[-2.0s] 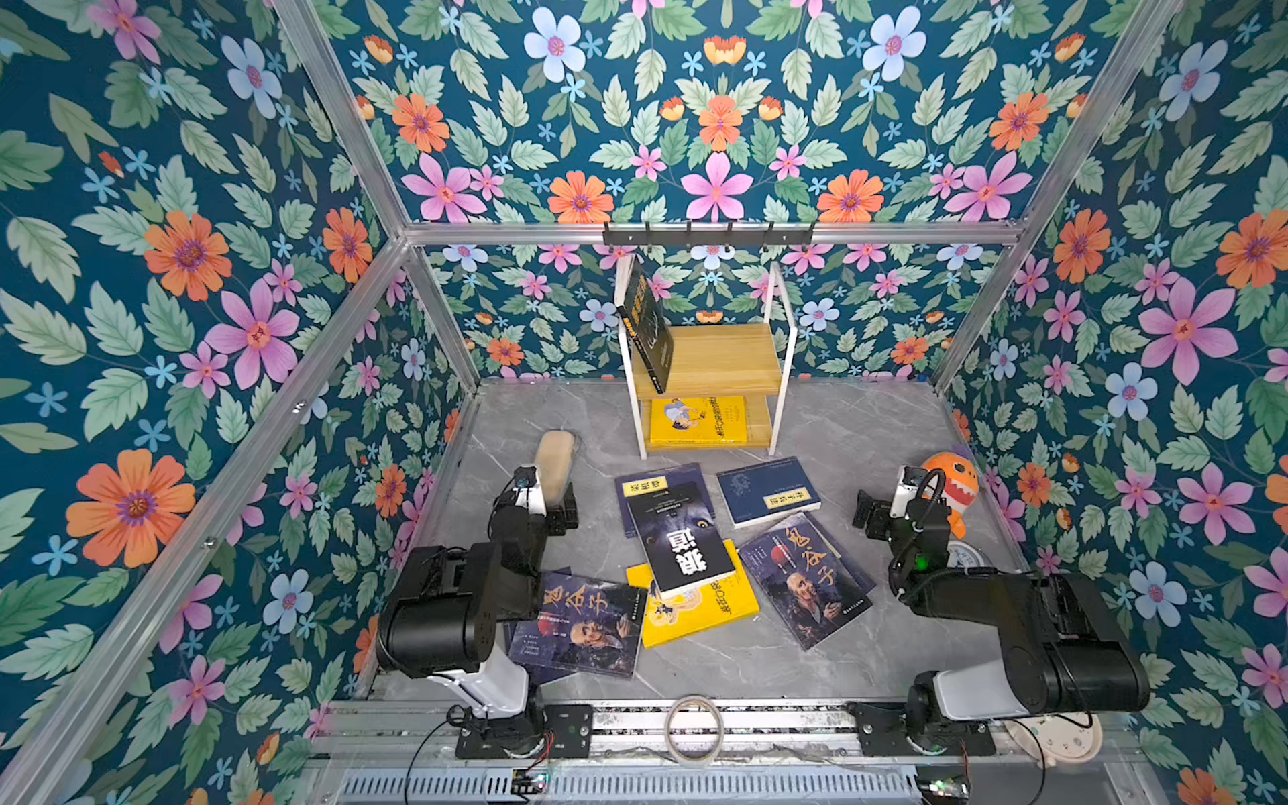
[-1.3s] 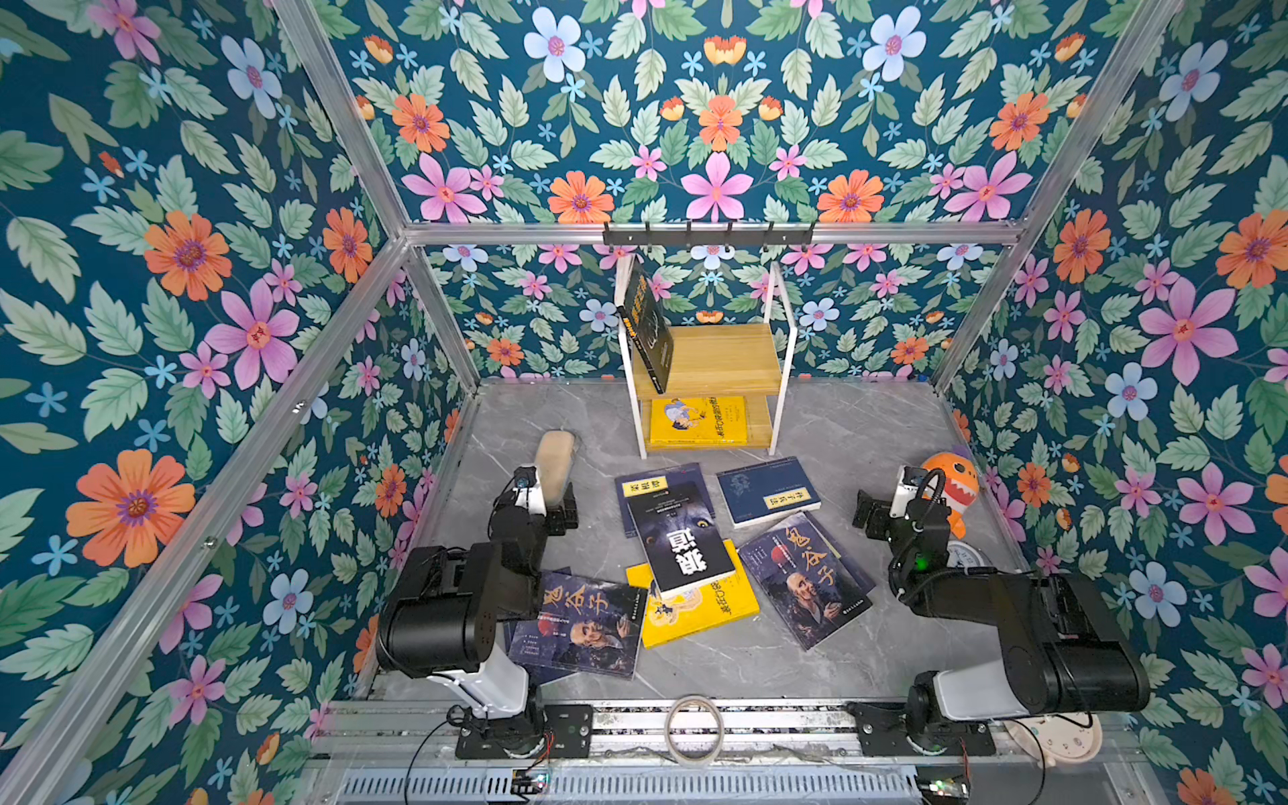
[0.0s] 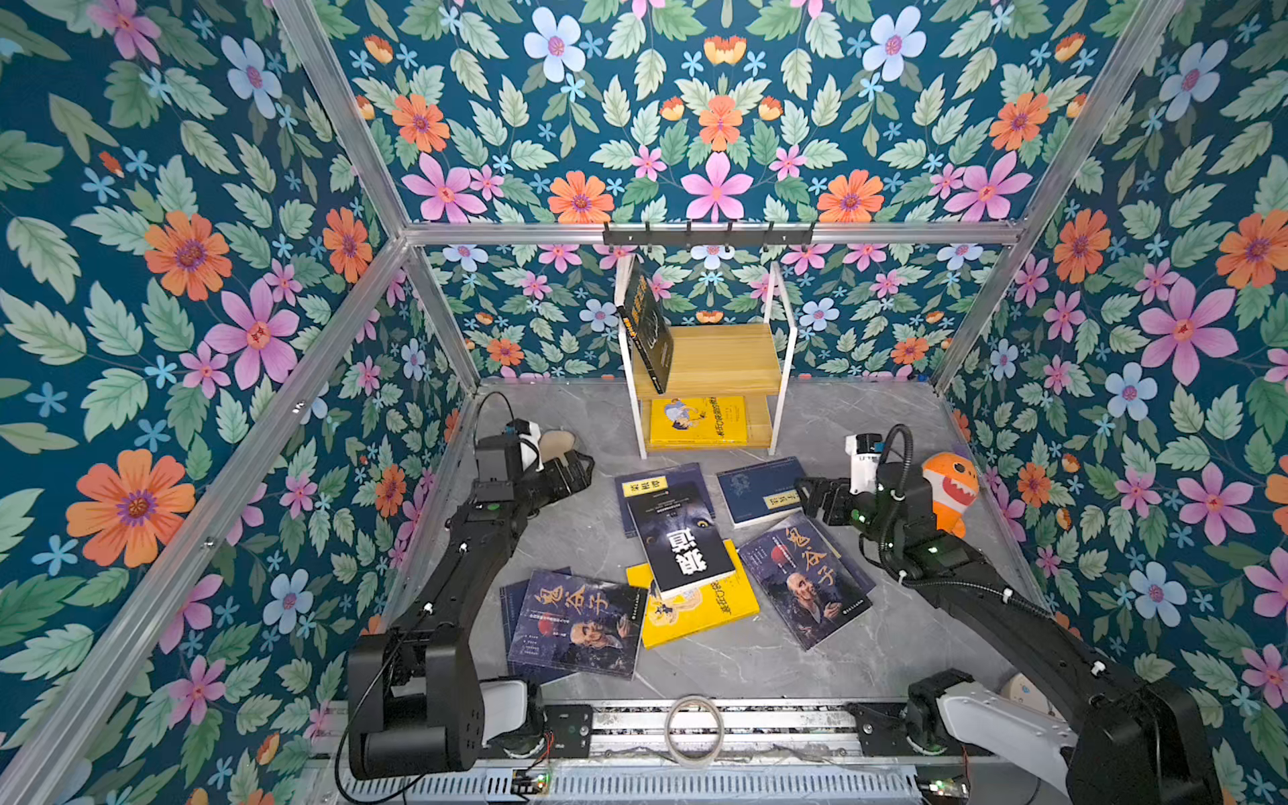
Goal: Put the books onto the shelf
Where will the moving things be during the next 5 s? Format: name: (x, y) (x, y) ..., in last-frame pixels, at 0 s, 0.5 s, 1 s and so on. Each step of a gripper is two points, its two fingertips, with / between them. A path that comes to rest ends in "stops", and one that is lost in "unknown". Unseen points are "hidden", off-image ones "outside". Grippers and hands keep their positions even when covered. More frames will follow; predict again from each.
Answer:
purple portrait book: (578, 622) (578, 622) (578, 622) (577, 622) (576, 618) (582, 607) (592, 596) (594, 587) (591, 567) (604, 529) (650, 487)
robot's left gripper: (554, 480)/(592, 462) (562, 487)/(597, 472) (516, 467)/(567, 471) (495, 563)/(541, 575) (510, 595)/(546, 605) (528, 602)/(541, 604) (536, 613)/(543, 614) (524, 590)/(538, 593) (504, 502)/(537, 506) (494, 447)/(546, 450) (505, 467)/(552, 458)
robot's right gripper: (792, 482)/(833, 483) (723, 521)/(760, 514) (644, 607)/(672, 564) (610, 669)/(621, 609) (607, 674)/(616, 614) (611, 656)/(615, 599) (614, 626)/(614, 594) (614, 604)/(614, 602) (611, 583)/(611, 578) (626, 551)/(628, 546) (685, 521)/(689, 516)

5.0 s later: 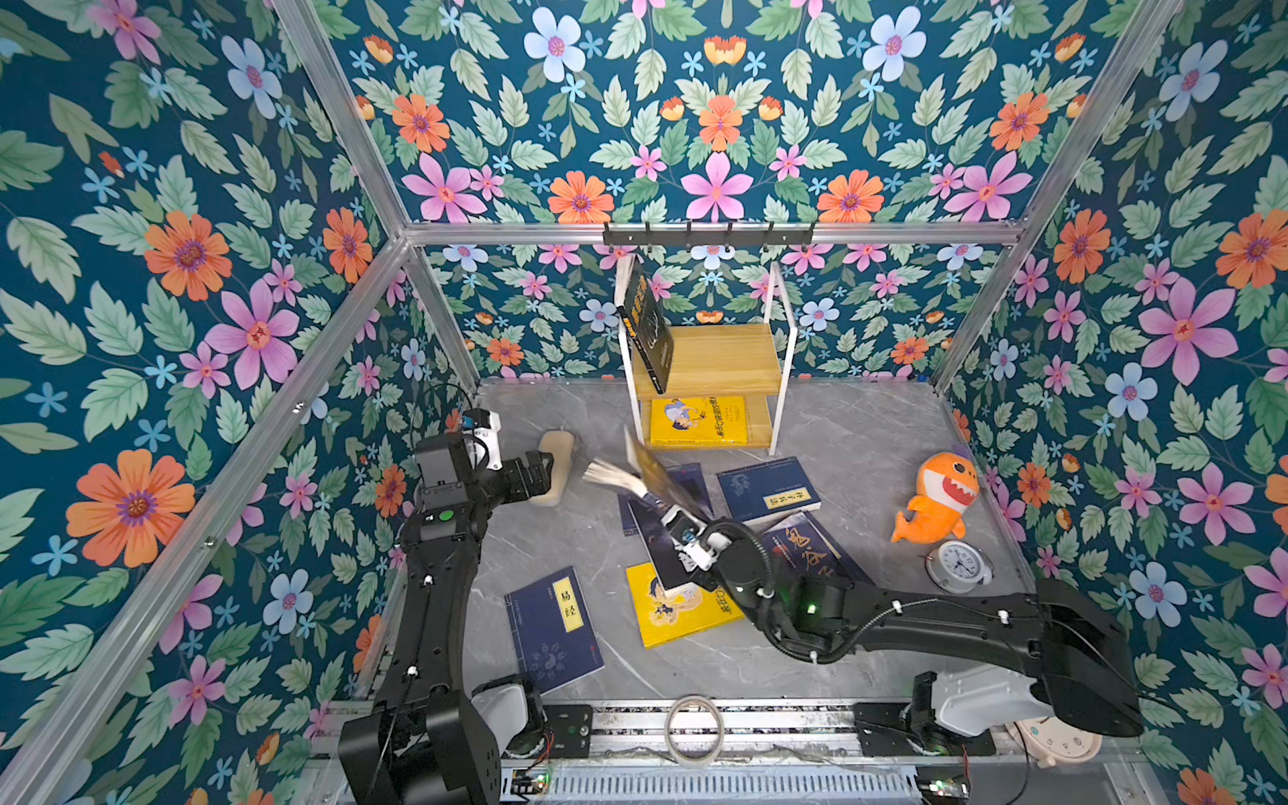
purple portrait book: (650, 487) (731, 441) (751, 364) (717, 322) (696, 312) (681, 317) (667, 322) (654, 328) stops
robot's left gripper: (505, 467)/(552, 458) (525, 479)/(568, 472) (543, 477)/(587, 475) stops
robot's right gripper: (684, 521)/(689, 517) (748, 476)/(753, 473) (755, 402)/(760, 401) (729, 335)/(735, 335) (701, 340)/(706, 340) (687, 347)/(692, 346) (670, 358)/(680, 355) (654, 380)/(678, 369) (670, 394)/(696, 374) (667, 402)/(684, 385) (664, 392)/(678, 378)

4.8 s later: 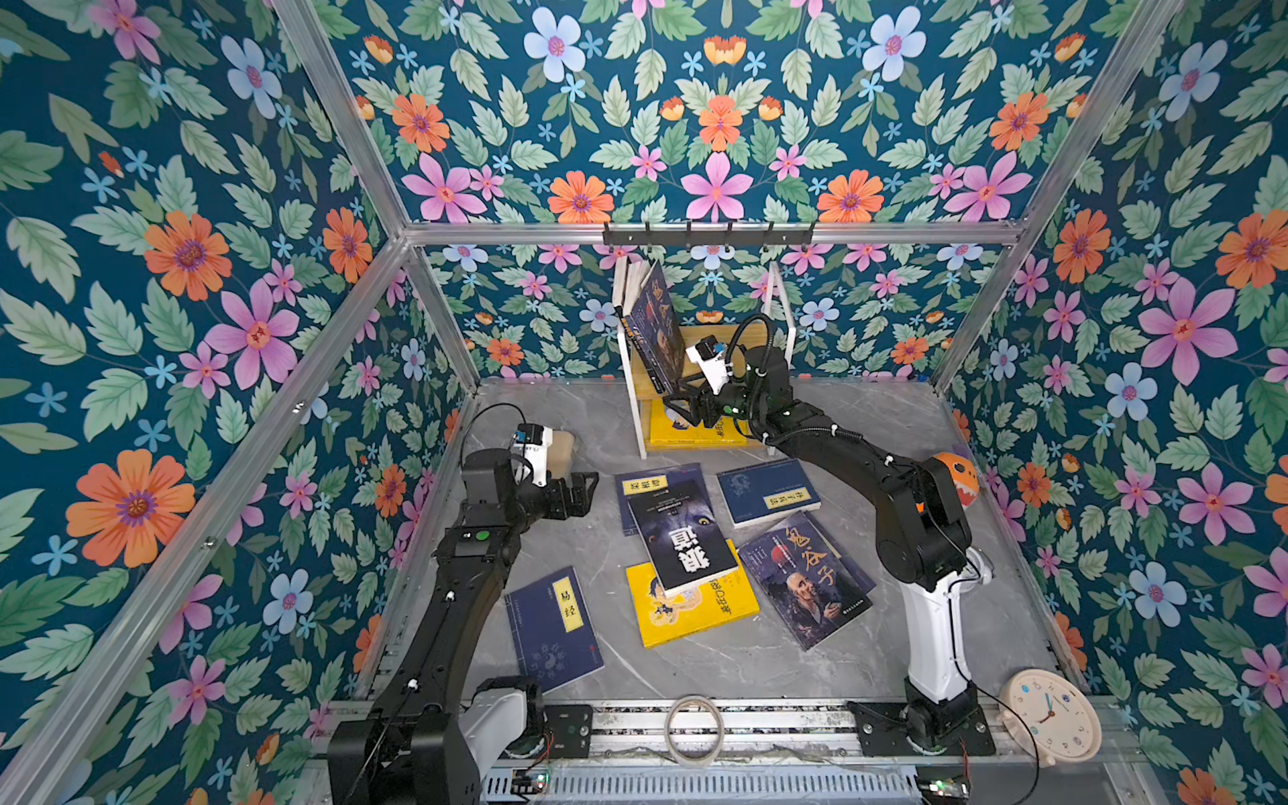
robot's left gripper: (552, 474)/(596, 476) (550, 475)/(594, 477) (549, 476)/(594, 478) (549, 477)/(593, 478) (551, 477)/(595, 479) (558, 481)/(601, 483) (589, 513)/(623, 505) (614, 534)/(642, 521) (628, 539)/(650, 525) stops
robot's right gripper: (666, 398)/(681, 382) (665, 385)/(678, 372) (665, 385)/(676, 372) (666, 391)/(677, 377) (696, 351)/(698, 350) (720, 371)/(722, 371) (732, 452)/(752, 448) (732, 498)/(771, 494) (707, 517)/(740, 516) (684, 530)/(709, 531) (680, 538)/(700, 541)

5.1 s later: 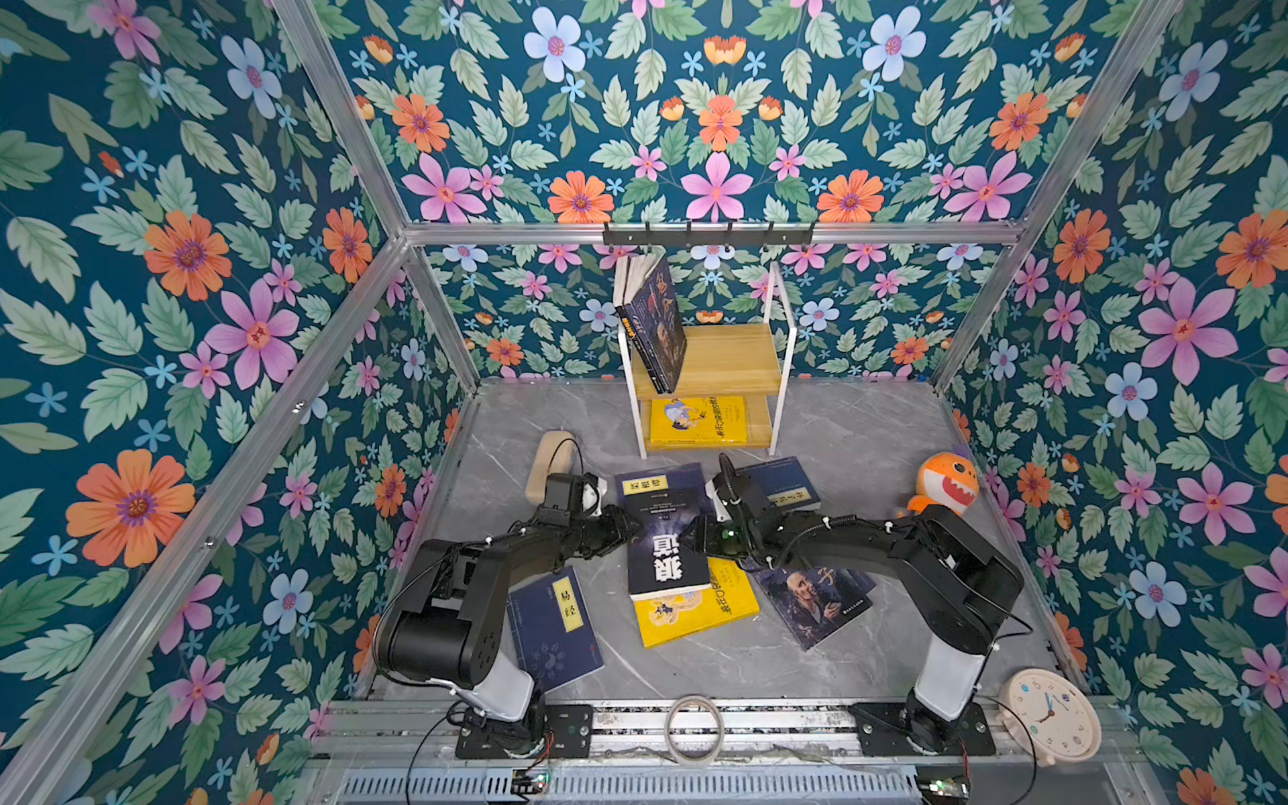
black book with white title: (666, 541) (662, 545) (682, 531) (717, 498) (731, 469) (728, 452) (703, 463) (689, 479) (686, 489) (676, 491) (666, 493)
robot's left gripper: (632, 534)/(644, 526) (632, 533)/(643, 526) (615, 509)/(641, 498) (593, 484)/(620, 475) (616, 484)/(629, 476) (651, 496)/(659, 489) (656, 492)/(666, 480) (636, 485)/(645, 473) (636, 485)/(638, 483) stops
robot's right gripper: (679, 539)/(698, 543) (678, 539)/(685, 541) (698, 529)/(702, 530) (732, 505)/(735, 507) (755, 473)/(756, 476) (736, 468)/(735, 471) (710, 475)/(710, 479) (702, 494)/(701, 497) (698, 500)/(697, 508) (737, 510)/(737, 529) (779, 478)/(797, 501)

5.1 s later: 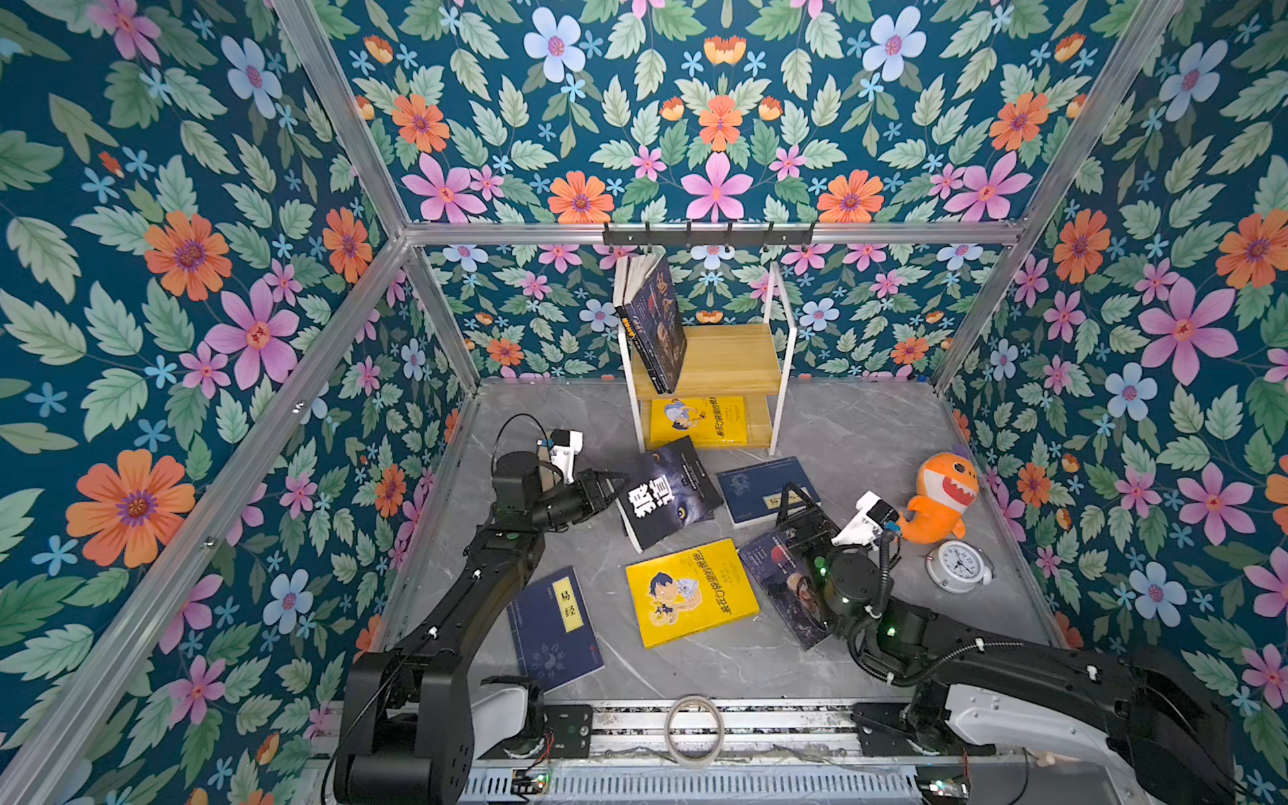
black book with white title: (664, 493) (662, 491) (662, 489) (665, 487) (666, 488) (668, 491) (673, 492) (692, 476) (727, 430) (750, 355) (727, 316)
robot's left gripper: (627, 479)/(630, 477) (623, 477)/(625, 475) (621, 475)/(624, 473) (626, 472)/(628, 470) (629, 473)/(630, 470) (631, 474)/(633, 472) (622, 476)/(632, 467) (583, 472)/(610, 461) (563, 475)/(601, 464) (552, 471)/(594, 463) (541, 468)/(590, 468)
robot's right gripper: (788, 485)/(810, 507) (811, 488)/(853, 498) (758, 514)/(804, 481) (723, 537)/(748, 490) (692, 536)/(709, 491) (677, 518)/(688, 489) (684, 506)/(687, 500) (718, 496)/(721, 491) (743, 461)/(748, 456) (752, 375)/(758, 373) (729, 341)/(735, 340)

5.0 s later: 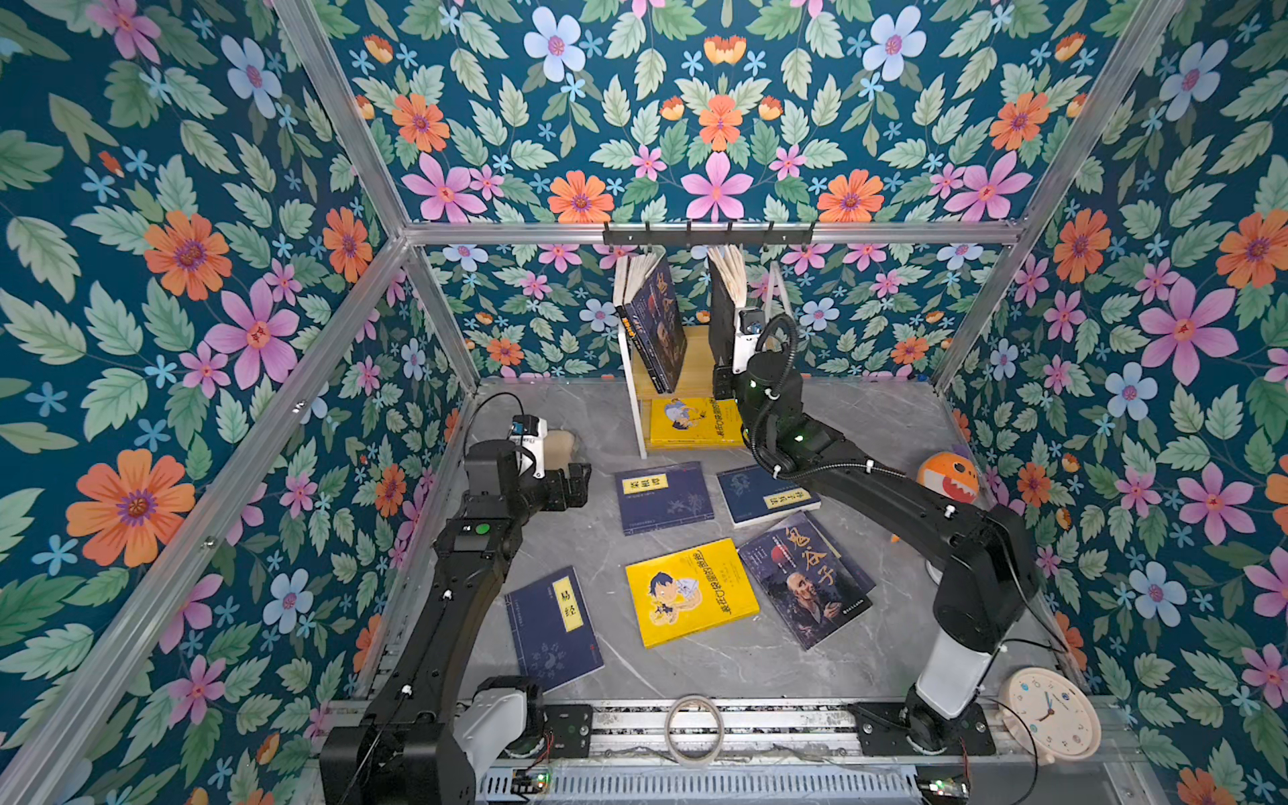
black book with white title: (727, 316) (700, 320) (686, 322) (678, 322) (676, 326) stops
robot's left gripper: (541, 468)/(590, 468) (544, 469)/(593, 471) (547, 469)/(595, 471) (548, 470)/(595, 472) (547, 470)/(595, 473) (546, 471)/(594, 473) (547, 472)/(594, 474) (546, 468)/(593, 473) (545, 475)/(590, 497) (510, 519)/(545, 558) (494, 590)/(513, 641)
robot's right gripper: (729, 341)/(735, 340) (703, 340)/(708, 339) (686, 338)/(692, 337) (675, 352)/(687, 350) (675, 360)/(680, 359) (661, 368)/(678, 362) (678, 386)/(715, 367) (669, 452)/(705, 426) (615, 579)/(638, 525) (596, 616)/(619, 568) (591, 582)/(619, 562)

